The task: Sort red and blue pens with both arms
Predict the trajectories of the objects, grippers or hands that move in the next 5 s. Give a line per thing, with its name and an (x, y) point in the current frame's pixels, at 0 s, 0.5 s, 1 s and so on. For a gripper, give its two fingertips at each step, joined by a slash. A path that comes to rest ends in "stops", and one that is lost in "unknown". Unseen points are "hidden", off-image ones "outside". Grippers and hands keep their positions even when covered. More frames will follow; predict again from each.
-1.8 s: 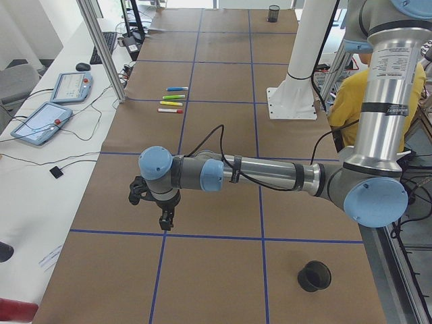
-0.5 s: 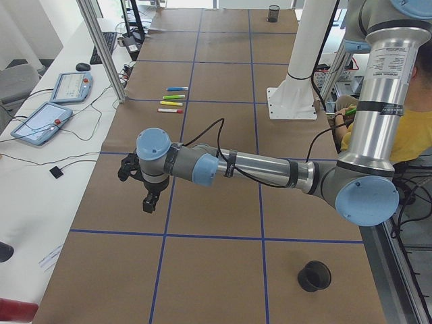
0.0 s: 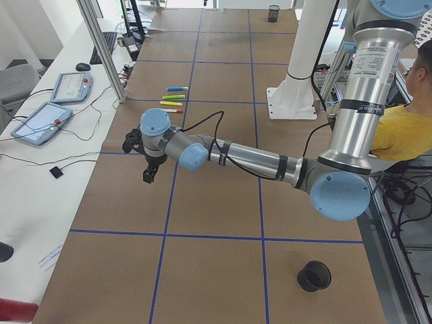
left gripper: (147, 183)/(149, 180) (157, 158)/(159, 155) (167, 134)/(169, 131) (171, 124)/(172, 121) (174, 118)/(175, 115) (177, 112)/(178, 109) (179, 113)/(180, 109) (181, 114)/(182, 110) (181, 113)/(182, 110) (181, 112)/(182, 110) (185, 112)/(185, 110)
right gripper: (205, 6)/(205, 5) (203, 12)/(203, 10) (201, 17)/(201, 16) stops

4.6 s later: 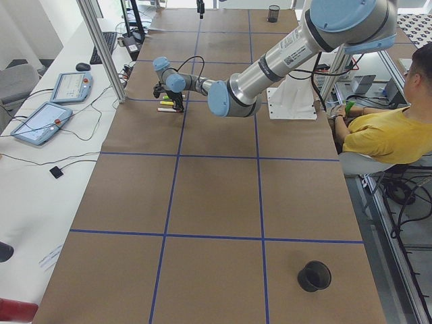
white marker with red cap: (170, 110) (174, 110) (177, 110) (183, 118) (193, 146) (204, 175) (218, 200) (242, 218) (265, 236) (291, 248) (312, 249)
left gripper: (181, 112)/(182, 110) (185, 113)/(186, 111) (190, 113)/(191, 111) (196, 121)/(196, 119) (206, 147)/(205, 145) (215, 173)/(215, 170) (230, 196)/(229, 193) (255, 214)/(254, 211) (281, 232)/(279, 229) (306, 244)/(304, 241) (325, 247)/(323, 244)

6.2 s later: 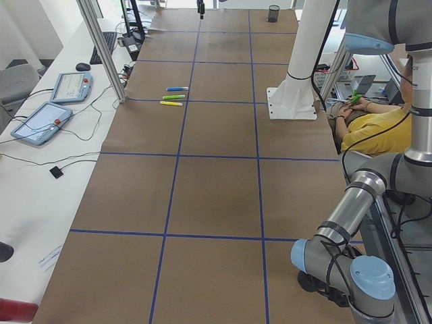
left gripper: (331, 273)/(328, 271) (329, 271)/(324, 268) (326, 275)/(321, 271) (323, 289)/(317, 285) (313, 308)/(306, 306) (276, 308)/(269, 309) (225, 274)/(220, 274) (198, 237)/(198, 236) (176, 206)/(180, 203) stops
right gripper: (201, 19)/(202, 18) (201, 19)/(202, 18) (201, 19)/(202, 18) (201, 19)/(202, 18) (201, 19)/(202, 18) (201, 19)/(202, 18) (200, 20)/(201, 19) (197, 25)/(198, 23) (194, 32)/(195, 30) (190, 53)/(190, 51) (186, 74)/(186, 72)

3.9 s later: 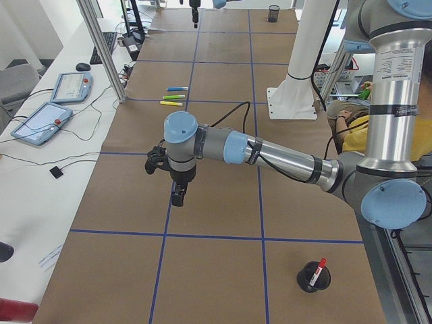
right gripper: (195, 28)/(196, 26) (191, 50)/(191, 47) (186, 71)/(186, 68) (186, 79)/(186, 76) (186, 84)/(186, 82) (186, 90)/(186, 87) stops

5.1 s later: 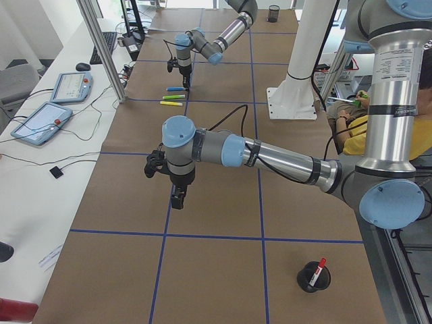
blue pen: (178, 88) (177, 88) (176, 86) (174, 80) (176, 67) (183, 47) (191, 31) (199, 16) hidden hidden hidden
left gripper: (176, 209)/(180, 207) (176, 209)/(180, 207) (176, 209)/(180, 207) (176, 209)/(180, 207) (177, 212)/(181, 209) (180, 218)/(183, 215) stops
right gripper: (187, 90)/(187, 88) (187, 89)/(187, 88) (186, 87)/(186, 86) (185, 83)/(185, 81) (187, 70)/(187, 68) (194, 48)/(194, 47) (202, 32)/(202, 30) (209, 16)/(209, 15) outside outside outside

